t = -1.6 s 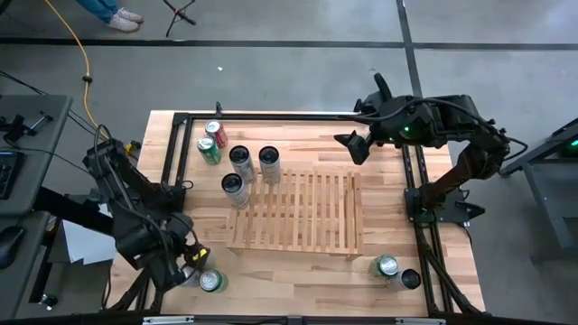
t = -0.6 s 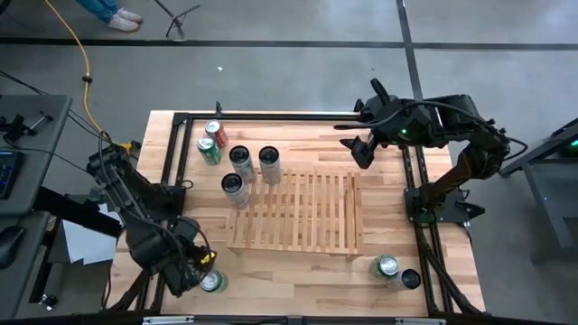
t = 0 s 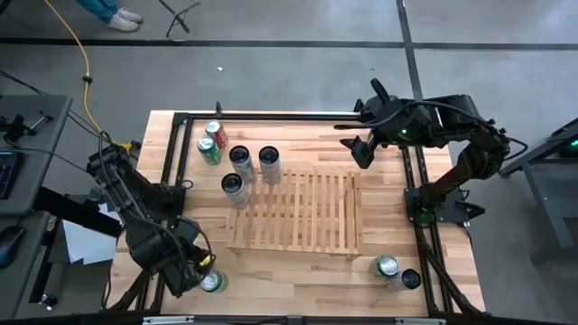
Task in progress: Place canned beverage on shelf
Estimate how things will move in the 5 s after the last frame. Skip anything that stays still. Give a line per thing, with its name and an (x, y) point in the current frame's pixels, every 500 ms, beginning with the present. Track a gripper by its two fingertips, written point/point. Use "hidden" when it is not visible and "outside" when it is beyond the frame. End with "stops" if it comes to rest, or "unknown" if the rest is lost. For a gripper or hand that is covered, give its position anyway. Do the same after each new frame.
silver can with black lid: (199, 259) hidden hidden hidden (184, 253) (223, 246) (264, 239) (275, 205) (280, 199) (281, 199) (288, 200)
robot's left gripper: (182, 250)/(203, 259) (185, 251)/(206, 260) (186, 252)/(207, 261) (188, 253)/(202, 259) (170, 238)/(183, 247) (193, 263)/(195, 274) (249, 231)/(247, 248) (261, 187)/(262, 205) (270, 183)/(270, 202) (270, 184)/(270, 202) (280, 182)/(281, 201)
robot's right gripper: (341, 141)/(355, 121) (341, 141)/(355, 121) (341, 141)/(355, 121) (341, 141)/(355, 121) (341, 140)/(355, 121) (340, 144)/(354, 125) (337, 158)/(347, 138) (337, 159)/(347, 138) (334, 165)/(344, 146) (342, 192)/(351, 167) (314, 210)/(320, 188)

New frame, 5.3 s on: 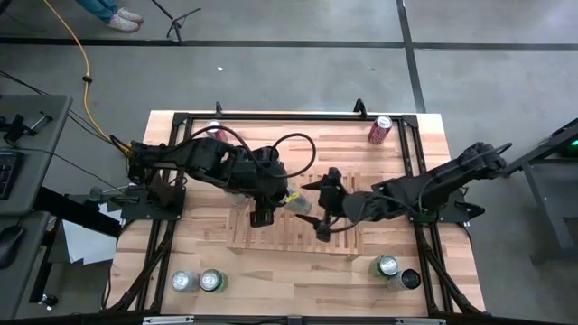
silver can with black lid: (293, 200) (294, 199) (299, 195) (306, 191) (292, 193) (271, 192) (269, 187) stops
robot's left gripper: (280, 182)/(282, 201) (280, 180)/(283, 199) (281, 182)/(283, 203) (269, 165)/(274, 187) (240, 158)/(250, 182) (239, 159)/(247, 182) (240, 162)/(247, 185) (241, 164)/(247, 187) (242, 164)/(248, 188) (245, 168)/(252, 192) (245, 168)/(252, 192)
robot's right gripper: (294, 213)/(300, 187) (281, 208)/(288, 184) (286, 205)/(290, 188) (312, 197)/(317, 181) (285, 198)/(289, 183) (262, 195)/(269, 181) (261, 193)/(269, 177) (261, 193)/(270, 177) (261, 191)/(270, 175) (260, 193)/(268, 177) (260, 196)/(269, 178)

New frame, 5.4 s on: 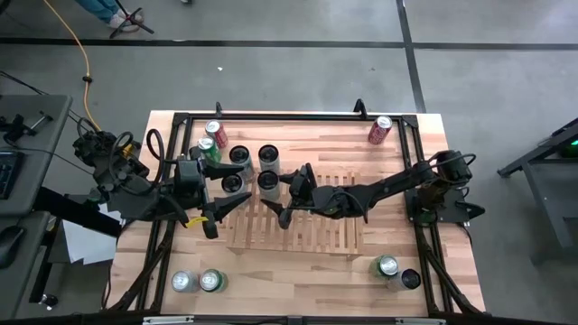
robot's left gripper: (245, 168)/(252, 192) (245, 171)/(250, 196) (241, 146)/(252, 170) (238, 136)/(249, 156) (212, 136)/(225, 148) (192, 128)/(208, 132) (200, 138)/(215, 140) (195, 140)/(210, 142) (194, 139)/(210, 141) (192, 138)/(214, 142) (195, 137)/(216, 138)
robot's right gripper: (260, 199)/(271, 178) (278, 197)/(288, 174) (312, 192)/(321, 169) (334, 173)/(344, 156) (337, 158)/(351, 148) (337, 151)/(351, 144) (337, 155)/(352, 147) stops

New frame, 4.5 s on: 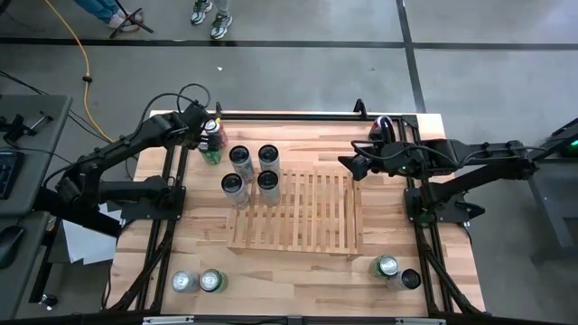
green soda can: (209, 151) (209, 151) (209, 151) (205, 149) (198, 120) (232, 90) (301, 117) (311, 134) (312, 143) (308, 155) (313, 156)
robot's left gripper: (192, 138)/(214, 142) (195, 137)/(216, 138) (198, 142)/(219, 145) (199, 143)/(215, 147) (176, 118)/(193, 121) (221, 70)/(233, 81) (296, 104)/(297, 126) (305, 119)/(305, 140) (306, 123)/(305, 146) (304, 141)/(298, 163) (310, 137)/(304, 160)
robot's right gripper: (338, 157)/(353, 150) (338, 158)/(353, 150) (338, 158)/(353, 150) (338, 158)/(353, 150) (339, 157)/(354, 149) (331, 155)/(342, 141) (329, 156)/(336, 133) (320, 151)/(327, 124) (306, 155)/(311, 129) (310, 165)/(308, 142) (313, 171)/(308, 152)

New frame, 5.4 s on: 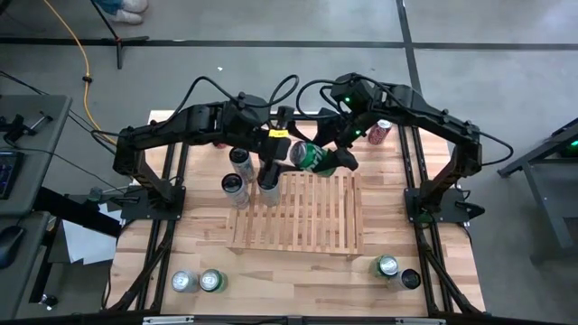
green soda can: (313, 159) (327, 157) (340, 162) (332, 171) (309, 169) (301, 170) (297, 171) stops
robot's left gripper: (310, 137)/(304, 161) (305, 118)/(302, 151) (236, 88)/(245, 117) (220, 119)/(222, 136) (211, 118)/(211, 134) (211, 119)/(210, 133) (211, 119)/(210, 133) (211, 119)/(210, 133) (211, 119)/(210, 133) (210, 118)/(208, 132) (204, 110)/(201, 127)
robot's right gripper: (313, 173)/(307, 158) (326, 174)/(320, 159) (347, 177)/(344, 162) (321, 169)/(320, 155) (301, 175)/(305, 161) (288, 178)/(293, 163) (286, 177)/(291, 163) (285, 181)/(292, 161) (294, 185)/(299, 164) (329, 190)/(334, 173) (381, 230)/(392, 214)

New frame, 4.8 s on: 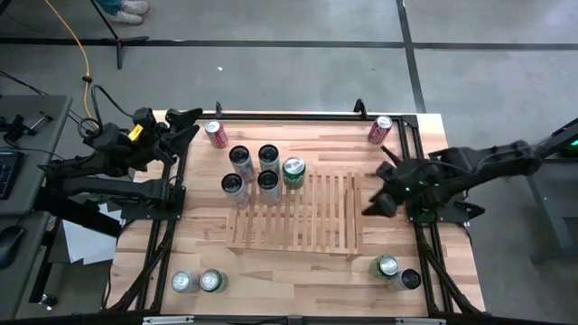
green soda can: (384, 266) (384, 266) hidden hidden hidden hidden (335, 190) (305, 168) (300, 162) (260, 136) (253, 148)
robot's left gripper: (204, 110)/(201, 126) (204, 111)/(200, 126) (204, 110)/(201, 127) (204, 110)/(201, 127) (203, 110)/(201, 126) (207, 113)/(209, 132) (255, 137)/(251, 164) (294, 149)/(287, 178) (303, 153)/(298, 179) (268, 127)/(268, 148) (247, 156)/(223, 170)
robot's right gripper: (361, 213)/(368, 202) (388, 266)/(402, 246) (383, 278)/(397, 256) (384, 277)/(395, 255) (381, 276)/(389, 258) (394, 272)/(399, 254) (335, 195)/(339, 174) (308, 176)/(311, 154) (304, 174)/(307, 150) (311, 163)/(315, 133) (283, 155)/(276, 124)

